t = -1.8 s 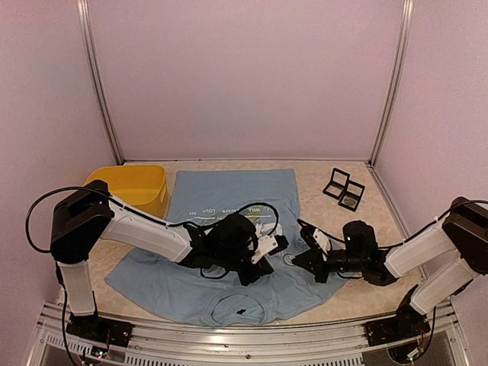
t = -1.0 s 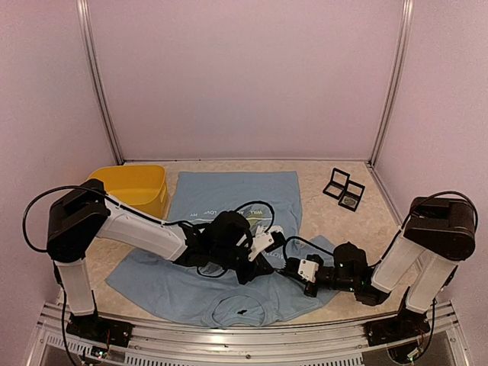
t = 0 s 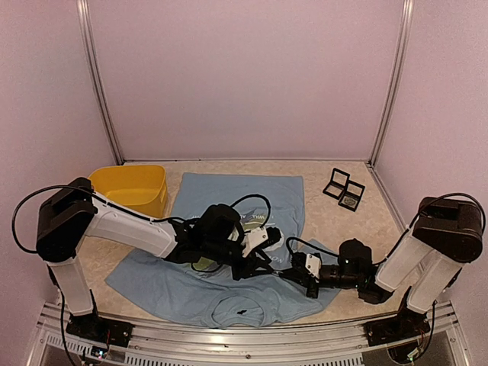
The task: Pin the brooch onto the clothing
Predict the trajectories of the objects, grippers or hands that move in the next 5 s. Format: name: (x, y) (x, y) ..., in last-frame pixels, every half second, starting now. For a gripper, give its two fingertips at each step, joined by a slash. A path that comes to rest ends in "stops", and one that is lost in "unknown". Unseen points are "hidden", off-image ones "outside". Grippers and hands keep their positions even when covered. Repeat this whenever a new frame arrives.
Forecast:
dark blue round brooch: (278, 272) (278, 271) (278, 271) (278, 270) (277, 268) (276, 268) (276, 267) (275, 266) (274, 264) stops
robot's right gripper: (280, 274)/(280, 274) (280, 274)/(280, 274) (280, 274)/(280, 274) (283, 282)/(284, 273) (285, 282)/(285, 282) (285, 275)/(286, 275) (282, 277)/(287, 261) (275, 278)/(277, 262) (271, 269)/(272, 263) (271, 263)/(272, 260) (276, 263)/(278, 255)

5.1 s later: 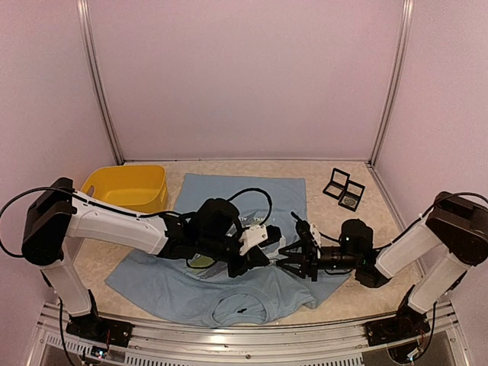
dark blue round brooch: (274, 260) hidden hidden (272, 286) (277, 267) stops
light blue printed T-shirt: (232, 256) (232, 256) (232, 256) (232, 255) (235, 247) stops
robot's left gripper: (268, 263)/(268, 263) (270, 284)/(269, 289) (274, 286)/(271, 308) (216, 235)/(228, 241) (214, 221)/(228, 225) (219, 199)/(239, 209) (215, 206)/(235, 218) (217, 211)/(236, 223) (217, 211)/(235, 224) (218, 213)/(235, 226) (219, 215)/(236, 228)
robot's right gripper: (277, 263)/(279, 252) (289, 240)/(296, 231) (311, 249)/(311, 249) (317, 251)/(317, 251) (343, 244)/(343, 244) (345, 196)/(361, 199) (341, 195)/(357, 196) (340, 197)/(354, 198) (337, 200)/(347, 200) (334, 202)/(345, 200) (337, 203)/(343, 202)

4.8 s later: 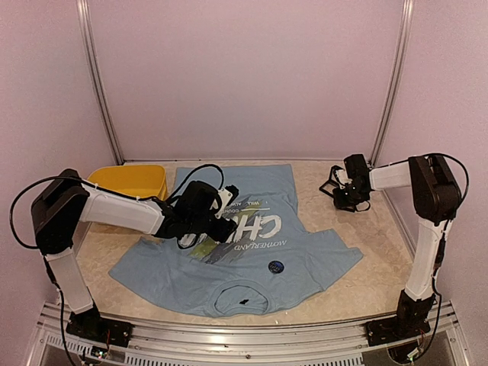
round brooch with white back: hidden hidden hidden (297, 169) (269, 179) (268, 180) (267, 180) (261, 174) (250, 167) stops
robot's left gripper: (219, 214)/(236, 228) (219, 215)/(236, 228) (220, 215)/(236, 228) (235, 183)/(249, 201) (250, 179)/(256, 195) (258, 184)/(258, 184) (260, 182)/(261, 184) (257, 183)/(257, 183) (245, 173)/(245, 173) stops
robot's right gripper: (335, 203)/(343, 202) (341, 200)/(342, 199) (341, 196)/(342, 195) (283, 159)/(283, 158) (259, 178)/(259, 177) (257, 177)/(257, 175) (256, 177)/(256, 176) (266, 194)/(259, 160) (261, 187)/(258, 177) (255, 178)/(255, 177) (255, 176)/(255, 173)

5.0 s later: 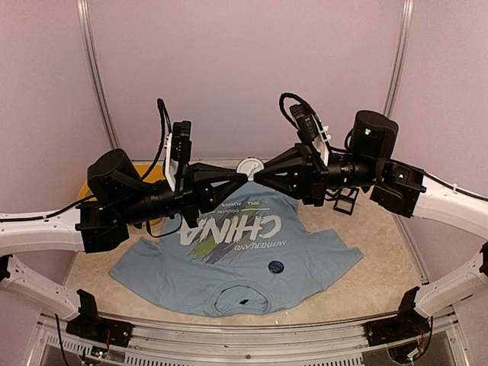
round brooch with white back: (250, 169) (249, 170) (241, 185) (236, 196) (235, 197) (237, 201) (236, 193) (235, 191) (235, 193) (232, 195) (231, 196)
robot's left gripper: (246, 176)/(246, 176) (242, 172)/(250, 189) (225, 169)/(234, 194) (223, 188)/(227, 201) (226, 190)/(228, 196) (231, 197)/(231, 197) (228, 190)/(228, 190) (229, 191)/(229, 192) (229, 195)/(230, 195) (224, 198)/(224, 199) (225, 198)/(225, 198)
robot's right gripper: (255, 176)/(255, 173) (255, 173)/(255, 173) (249, 188)/(249, 187) (243, 202)/(243, 202) (241, 202)/(241, 202) (240, 203)/(240, 190) (245, 199)/(245, 180) (237, 196)/(237, 190) (235, 195)/(235, 193) (251, 218)/(248, 204) (241, 196)/(241, 184)

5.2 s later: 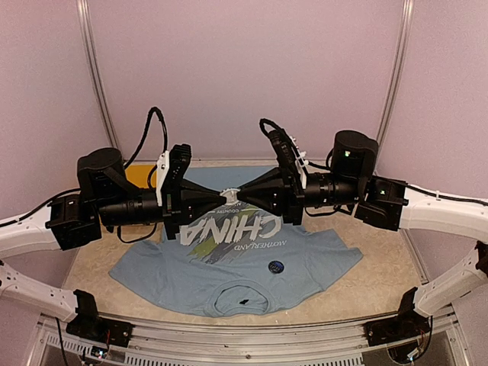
round brooch with white back: (231, 197) (240, 190) (274, 223) (275, 236) (272, 240) (268, 250) (264, 259) (263, 264) (263, 265) (262, 268) (263, 272)
robot's left gripper: (225, 198)/(225, 199) (221, 181)/(231, 202) (232, 246)/(241, 258) (257, 261)/(264, 277) (262, 273)/(262, 273) (260, 271)/(260, 271) (260, 269)/(260, 270) (251, 264)/(256, 275) (250, 272)/(252, 277) (256, 273)/(256, 273) (256, 275)/(256, 275)
robot's right gripper: (238, 195)/(238, 193) (244, 190)/(244, 190) (279, 236)/(279, 236) (279, 232)/(279, 232) (275, 237)/(275, 237) (269, 250)/(269, 250) (268, 263)/(268, 262) (268, 265)/(268, 265) (268, 265)/(268, 264) (266, 268)/(266, 268) (267, 274)/(267, 273)

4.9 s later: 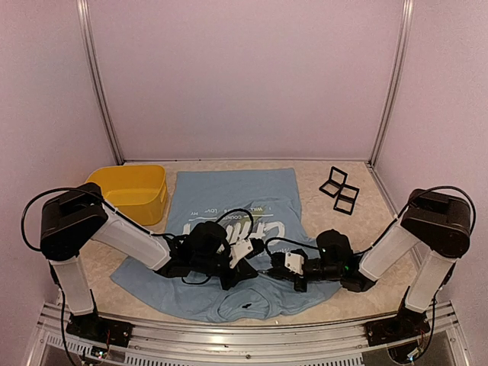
round brooch with white back: (263, 271) (262, 272) (262, 273) (263, 272) (263, 269) (261, 266) (261, 265) (261, 264) (261, 261) stops
robot's left gripper: (256, 274)/(256, 274) (251, 267)/(256, 280) (254, 265)/(256, 272) (258, 272)/(258, 272) (257, 268)/(258, 269) (255, 266)/(255, 266) (255, 264)/(255, 264) (255, 264)/(255, 264) (254, 262)/(255, 263) stops
robot's right gripper: (268, 274)/(268, 274) (266, 274)/(266, 274) (267, 274)/(267, 274) (266, 273)/(266, 273) (264, 282)/(264, 272) (267, 277)/(268, 277) (264, 275)/(265, 257) (256, 272)/(258, 260) (255, 266)/(257, 259) (257, 262)/(258, 259) (259, 262)/(260, 258)

